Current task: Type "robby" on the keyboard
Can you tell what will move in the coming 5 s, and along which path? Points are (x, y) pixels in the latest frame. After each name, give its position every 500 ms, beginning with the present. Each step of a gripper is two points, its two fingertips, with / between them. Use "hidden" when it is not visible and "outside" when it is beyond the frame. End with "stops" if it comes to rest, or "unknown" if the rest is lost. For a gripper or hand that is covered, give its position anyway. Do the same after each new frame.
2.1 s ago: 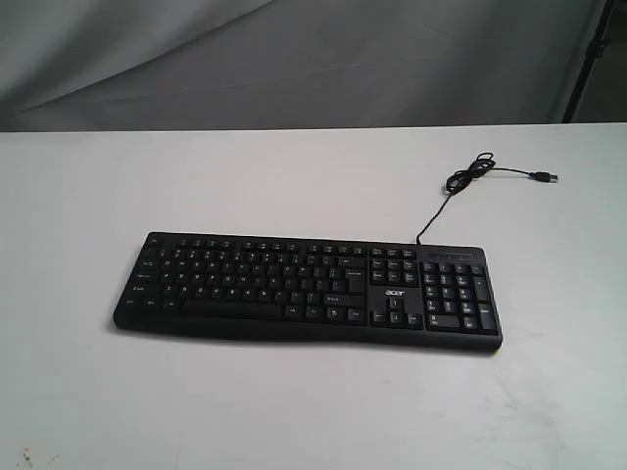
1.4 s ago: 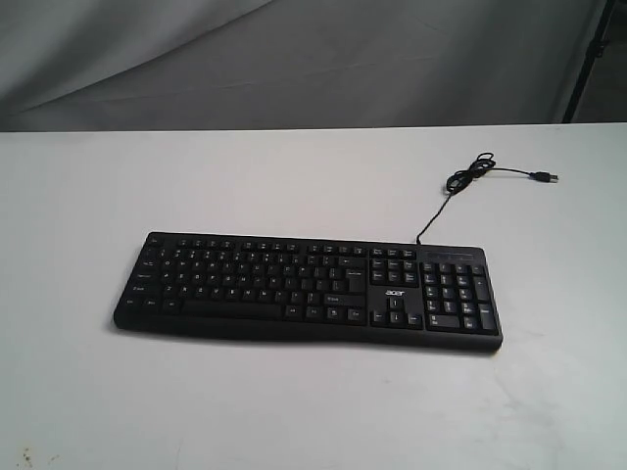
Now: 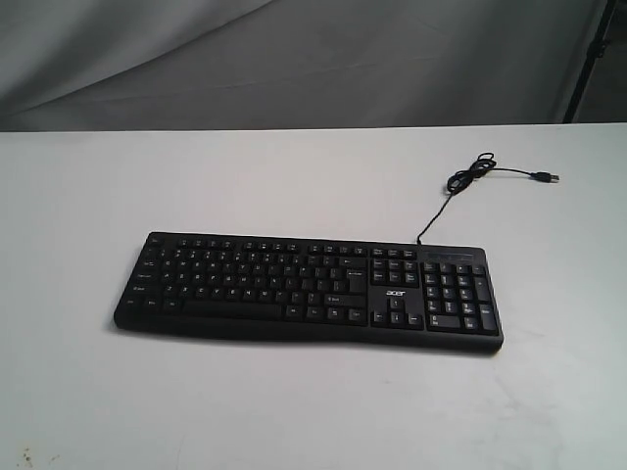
robot's right gripper: outside outside (491, 31)/(491, 31) outside outside (293, 99)/(293, 99) (262, 196)/(262, 196) (244, 200)/(244, 200) (226, 223)/(226, 223) (204, 230)/(204, 230) (205, 248)/(205, 248)

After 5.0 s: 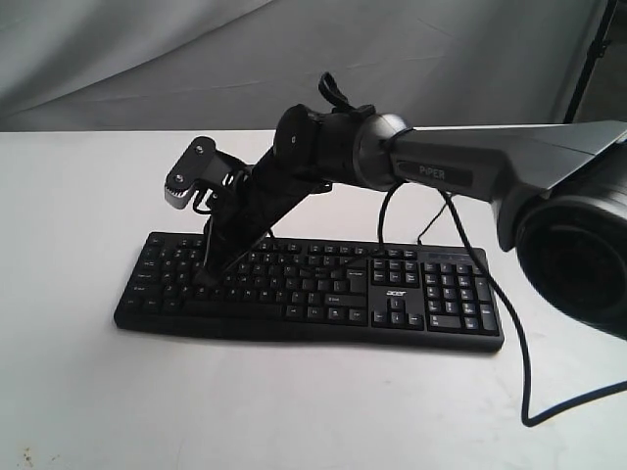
robot's right gripper: (205, 248)/(205, 248) (199, 238)/(199, 238) (204, 248)/(204, 248) (202, 256)/(202, 256) (205, 258)/(205, 258) (205, 259)/(205, 259) (205, 257)/(205, 257) (224, 241)/(224, 241) (279, 252)/(279, 252) (279, 257)/(279, 257) (281, 261)/(281, 261)

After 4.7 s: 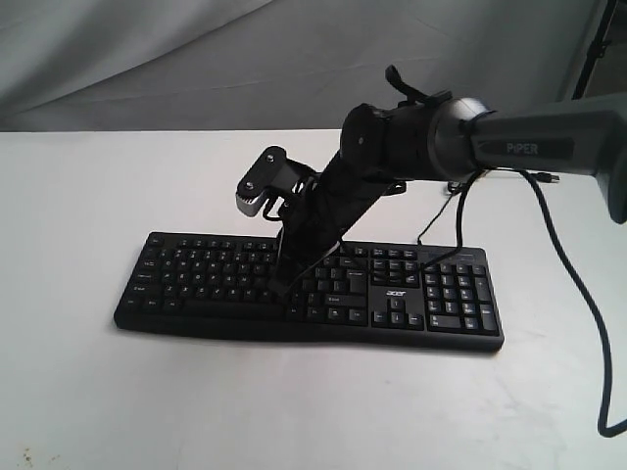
robot's right gripper: (280, 260)/(280, 260) (281, 261)/(281, 261) (282, 264)/(282, 264) (282, 265)/(282, 265) (249, 257)/(249, 257) (220, 269)/(220, 269) (223, 276)/(223, 276) (224, 279)/(224, 279) stops

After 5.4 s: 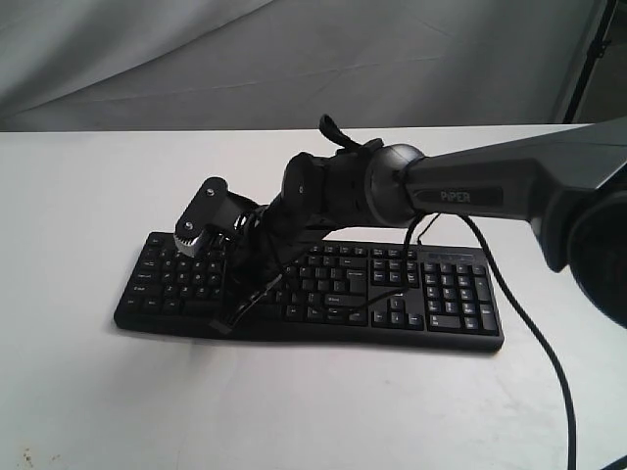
robot's right gripper: (225, 285)/(225, 285) (224, 284)/(224, 284) (223, 282)/(223, 282) (222, 279)/(222, 279) (225, 289)/(225, 289) (222, 264)/(222, 264) (232, 259)/(232, 259) (238, 256)/(238, 256) stops

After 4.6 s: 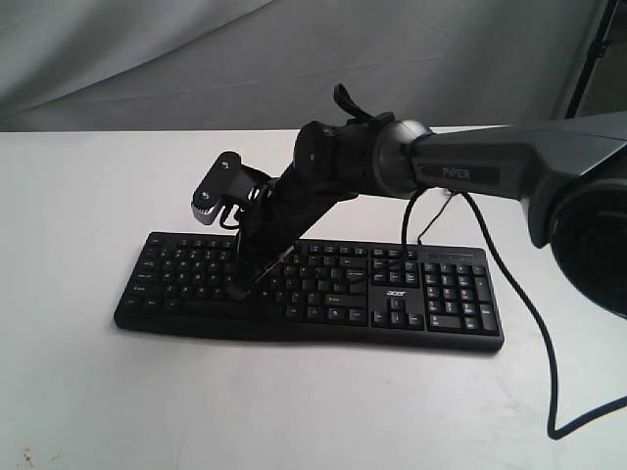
robot's right gripper: (239, 259)/(239, 259) (239, 259)/(239, 259) (238, 259)/(238, 259) (229, 178)/(229, 178) (249, 98)/(249, 98) outside outside outside outside outside outside

